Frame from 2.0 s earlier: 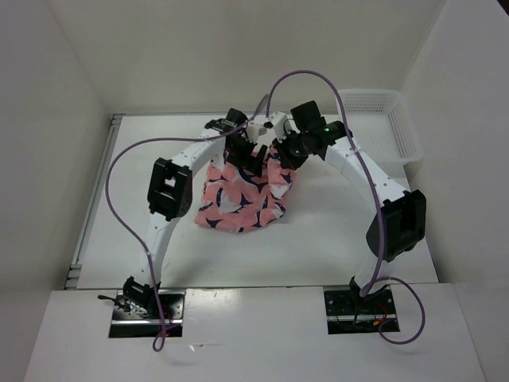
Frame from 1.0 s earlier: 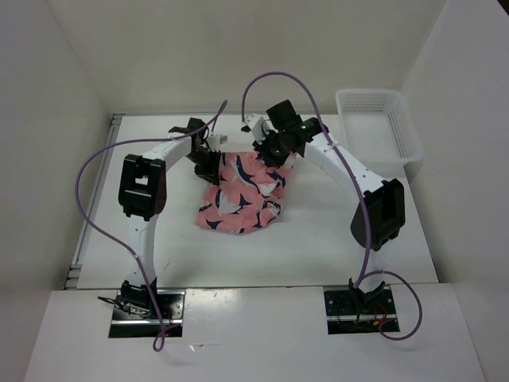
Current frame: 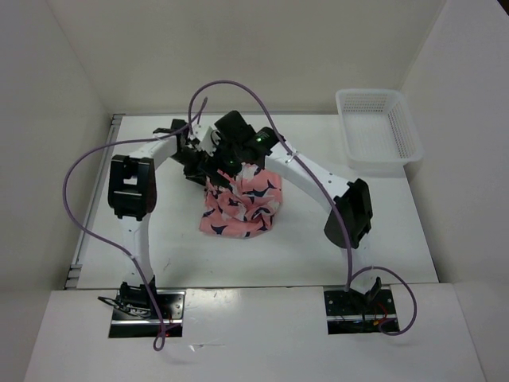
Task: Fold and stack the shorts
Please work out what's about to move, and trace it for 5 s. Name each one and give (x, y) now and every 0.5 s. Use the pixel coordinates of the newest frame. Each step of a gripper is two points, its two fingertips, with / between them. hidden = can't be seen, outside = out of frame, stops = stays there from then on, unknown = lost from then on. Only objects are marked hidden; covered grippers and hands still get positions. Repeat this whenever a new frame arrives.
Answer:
robot's left gripper: (205, 185)/(213, 184) (180, 168)/(194, 167) (213, 165)/(228, 166) (229, 170)/(231, 170) (224, 156)/(224, 156) (209, 168)/(225, 169) (192, 173)/(207, 172) (200, 190)/(207, 188) (208, 190)/(208, 190) stops
robot's right gripper: (213, 184)/(222, 164) (262, 220)/(270, 201) (262, 220)/(268, 209) (273, 213)/(273, 212) (278, 214)/(278, 214) (271, 222)/(277, 208) (229, 163)/(241, 151) (217, 158)/(231, 152) (207, 165)/(222, 156) (213, 169)/(225, 163) (212, 178)/(225, 170)

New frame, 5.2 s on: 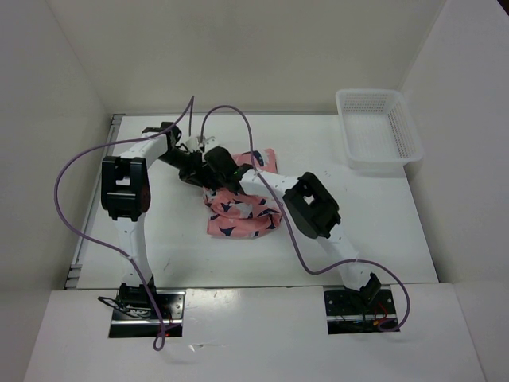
pink patterned shorts: (243, 196) (243, 195) (240, 190) (239, 189) (240, 189) (239, 189) (239, 189) (238, 189) (236, 190) stops
robot's left gripper: (209, 187)/(210, 187) (210, 182)/(210, 182) (219, 159)/(219, 159) (223, 166)/(224, 166) (218, 177)/(224, 176) (209, 169)/(221, 167) (211, 144)/(224, 146) (229, 185)/(235, 186) (223, 195)/(231, 196) (219, 173)/(236, 177) (211, 203)/(223, 207)
robot's right gripper: (212, 181)/(225, 173) (222, 176)/(222, 176) (225, 156)/(225, 156) (225, 164)/(225, 163) (214, 171)/(223, 163) (224, 157)/(225, 157) (262, 187)/(262, 187) (263, 206)/(263, 206) (259, 216)/(259, 216) (259, 193)/(259, 193) (282, 173)/(282, 173)

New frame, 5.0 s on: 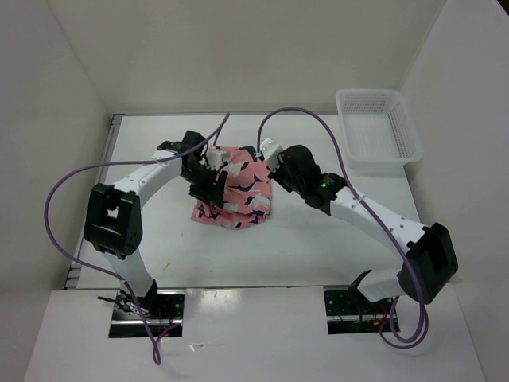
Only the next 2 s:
robot's left gripper: (211, 203)/(223, 207) (203, 216)/(216, 221) (200, 202)/(215, 207) (119, 171)/(143, 167) (107, 179)/(130, 171)
robot's right gripper: (282, 173)/(282, 173) (295, 179)/(295, 179) (302, 174)/(302, 174) (364, 152)/(365, 152) (368, 161)/(370, 160)

